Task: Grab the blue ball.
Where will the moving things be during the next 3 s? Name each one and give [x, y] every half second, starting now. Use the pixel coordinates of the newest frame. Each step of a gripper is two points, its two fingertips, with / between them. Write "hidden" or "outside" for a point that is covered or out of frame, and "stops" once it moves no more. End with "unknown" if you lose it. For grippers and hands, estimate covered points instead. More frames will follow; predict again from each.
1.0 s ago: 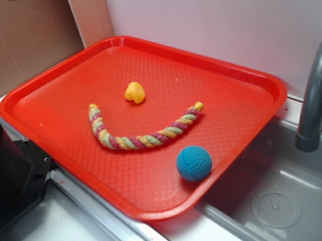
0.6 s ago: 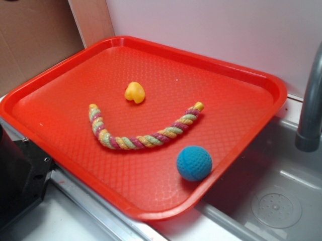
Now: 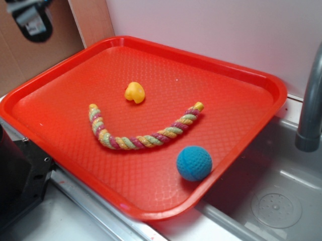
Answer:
blue ball: [194, 163] [194, 163] [194, 163] [195, 164] [194, 167] [167, 121] [140, 74]
robot's right gripper: [48, 9]/[53, 30] [127, 53]/[110, 80] [178, 99]/[151, 130] [204, 143]/[177, 176] [211, 165]/[185, 194] [205, 162]/[189, 183] [156, 90]/[154, 109]

